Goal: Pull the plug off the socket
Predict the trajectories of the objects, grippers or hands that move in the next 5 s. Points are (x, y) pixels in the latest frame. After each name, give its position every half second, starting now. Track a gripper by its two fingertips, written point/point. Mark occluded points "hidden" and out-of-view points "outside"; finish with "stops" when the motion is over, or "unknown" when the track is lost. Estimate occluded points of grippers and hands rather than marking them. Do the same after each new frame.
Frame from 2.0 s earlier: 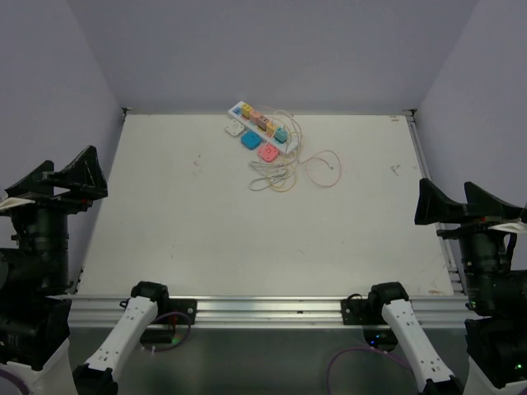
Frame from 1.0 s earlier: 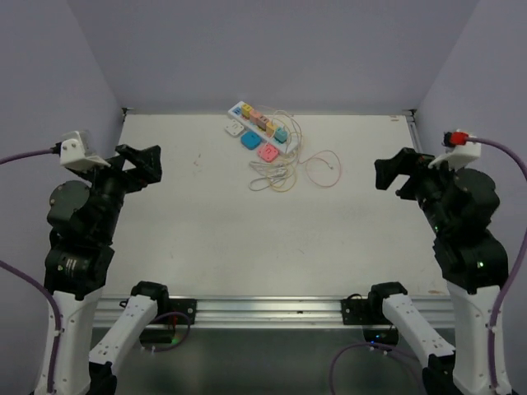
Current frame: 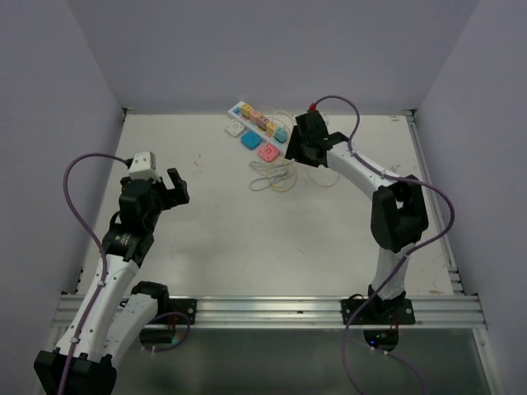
white power strip with colourful chargers: (263, 128) (263, 128) (263, 128) (266, 130) (281, 147) (293, 169) (296, 174) stops
pink square plug adapter: (268, 152) (268, 152) (268, 152) (269, 155) (279, 174) (283, 199) (286, 205) stops
blue square plug adapter: (250, 140) (250, 140) (250, 140) (253, 142) (265, 157) (275, 178) (277, 184) stops
white square plug adapter: (234, 128) (234, 128) (234, 128) (237, 129) (253, 142) (267, 159) (268, 165) stops
bundle of white and yellow cords: (273, 175) (273, 175) (273, 176) (276, 181) (286, 206) (288, 240) (290, 246) stops
thin pink cable: (317, 160) (317, 160) (317, 160) (318, 161) (325, 167) (336, 177) stops
robot's right gripper: (290, 156)/(304, 160) (293, 157)/(299, 160) (291, 158)/(296, 160) (295, 162)/(295, 162) (308, 190)/(308, 191) (309, 221)/(310, 221) (309, 219)/(319, 222) (304, 205)/(330, 205) (298, 205)/(325, 200) (297, 209)/(322, 204) (297, 214)/(322, 206)

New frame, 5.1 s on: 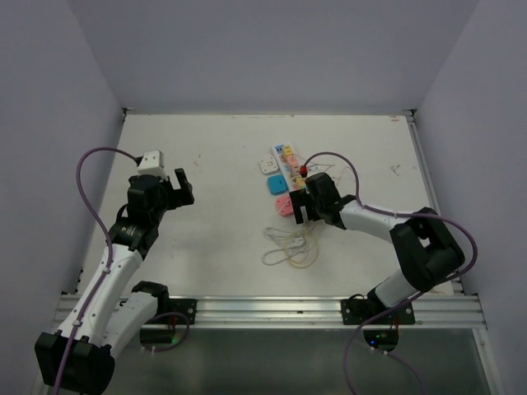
white power strip with colourful chargers: (296, 174) (294, 173) (294, 172) (286, 169) (277, 169) (275, 169) (273, 169) (273, 169) (271, 170) (269, 170) (274, 168)
pink square plug adapter: (286, 206) (284, 203) (283, 202) (274, 194) (267, 191) (265, 191) (264, 191) (263, 191) (261, 191) (256, 190) (232, 182)
blue square plug adapter: (277, 184) (276, 182) (277, 179) (268, 171) (258, 170) (256, 170) (255, 170) (254, 171) (252, 171) (251, 172) (255, 168)
white square plug adapter: (268, 165) (268, 163) (270, 160) (263, 152) (251, 151) (248, 151) (247, 151) (246, 151) (245, 152) (244, 152) (250, 149)
bundle of white and yellow cords: (290, 246) (290, 246) (287, 246) (277, 244) (271, 244) (270, 244) stops
robot's left gripper: (161, 190)/(190, 186) (161, 190)/(190, 186) (171, 194)/(199, 188) (213, 207)/(235, 196) (241, 199)/(259, 186) (250, 191)/(262, 180) (256, 192)/(264, 185) (263, 193)/(266, 190) (262, 194)/(265, 191) (255, 194)/(258, 190) (230, 184)/(233, 181)
robot's right gripper: (298, 214)/(323, 206) (298, 214)/(321, 207) (298, 214)/(319, 209) (283, 208)/(302, 208) (277, 207)/(295, 207) stops

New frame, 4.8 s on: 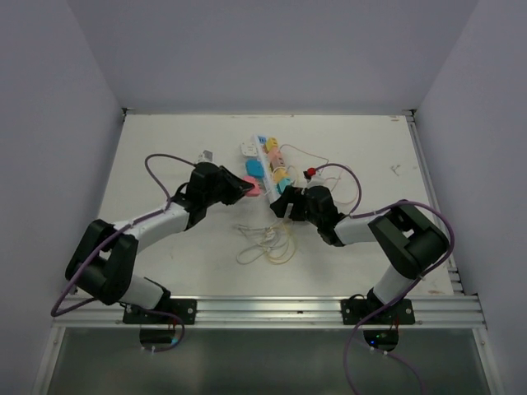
pink square plug adapter: (250, 186) (193, 173) (190, 152) (190, 150) (188, 154) hidden (184, 155) stops
robot's left gripper: (249, 188)/(252, 185) (193, 175)/(195, 172) (191, 152)/(192, 149) (189, 152)/(194, 141) (174, 168)/(183, 149) (186, 177)/(202, 160) (231, 167)/(247, 154) (249, 171)/(260, 162) (253, 166)/(257, 162) (252, 167)/(255, 164) (248, 169)/(250, 166)

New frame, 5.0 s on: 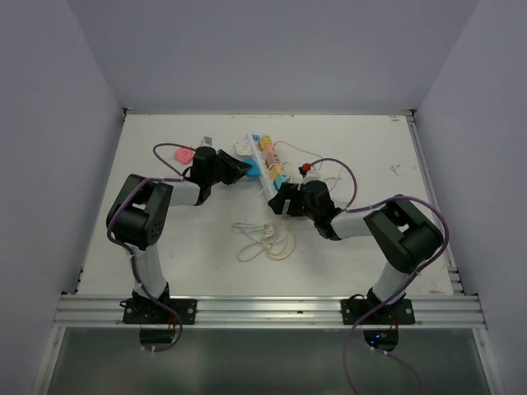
blue square plug adapter: (251, 168) (245, 165) (209, 167) (184, 178) (176, 180) stops
robot's left gripper: (248, 169)/(250, 166) (242, 165)/(244, 162) (207, 168)/(209, 164) (181, 180)/(182, 176) (169, 182)/(176, 167) (161, 191)/(171, 170) (184, 155)/(200, 139) (212, 151)/(228, 138) (226, 154)/(237, 145) (232, 145)/(235, 143) (231, 148)/(234, 145)

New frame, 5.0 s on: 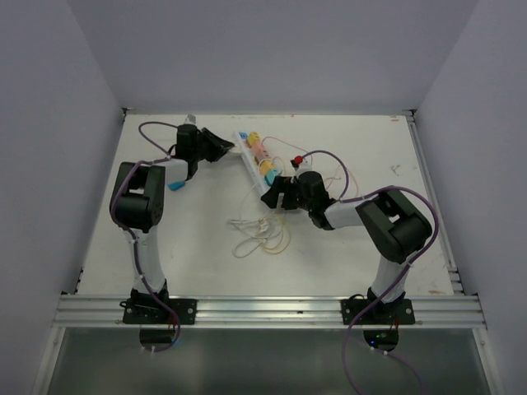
white power strip with colourful chargers: (260, 162) (258, 162) (257, 162) (260, 160) (261, 159) (261, 159) (266, 158) (265, 166) (256, 184) (225, 206) (220, 207)
white square plug adapter: (232, 148) (230, 149) (227, 147) (222, 138) (214, 148) (211, 174) (209, 179) (209, 179) (209, 179) (183, 197) (180, 199)
bundle of white and yellow cords: (259, 235) (258, 236) (255, 236) (251, 232) (251, 230) (251, 230) (254, 229) (256, 235) (260, 254) (253, 278) (252, 280)
thin pink cable: (326, 175) (325, 175) (325, 175) (326, 174) (327, 174) (327, 174) (328, 174) (328, 177) (325, 185) (298, 194) (288, 195)
robot's left gripper: (231, 148)/(233, 145) (228, 148)/(230, 145) (225, 148)/(227, 145) (219, 131)/(221, 127) (208, 149)/(210, 146) (205, 172)/(210, 166) (193, 185)/(203, 172) (164, 180)/(186, 165) (150, 183)/(176, 169) (155, 185)/(179, 172) (177, 185)/(198, 168)
robot's right gripper: (263, 199)/(280, 198) (262, 199)/(279, 199) (259, 200)/(277, 199) (260, 196)/(278, 198) (261, 196)/(279, 198) (261, 195)/(279, 198) (264, 195)/(282, 198) (271, 202)/(292, 202) (278, 226)/(299, 217) (254, 248)/(271, 231) (250, 248)/(266, 231)

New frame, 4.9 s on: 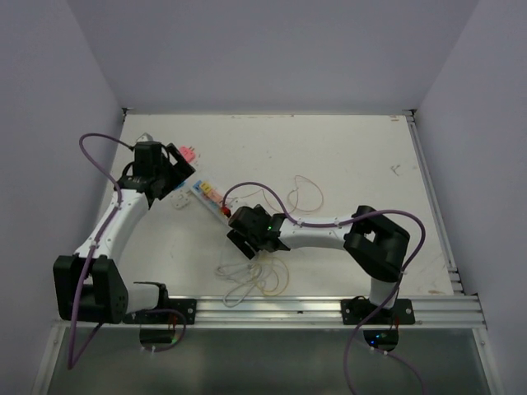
white power strip with colourful chargers: (220, 207) (221, 206) (225, 204) (227, 203) (227, 203) (227, 201) (226, 197) (227, 193) stops
robot's left gripper: (173, 187)/(193, 170) (200, 182)/(219, 167) (209, 179)/(226, 166) (210, 181)/(224, 171) (212, 186)/(222, 179) (215, 183)/(222, 179) (216, 178)/(223, 174) (215, 171)/(222, 168) (220, 171)/(227, 167) (213, 169)/(219, 165) (219, 169)/(226, 166)
robot's right gripper: (250, 248)/(266, 231) (251, 248)/(268, 231) (253, 247)/(271, 233) (253, 247)/(272, 233) (253, 247)/(272, 233) (253, 246)/(272, 232) (252, 243)/(271, 230) (250, 239)/(269, 227) stops

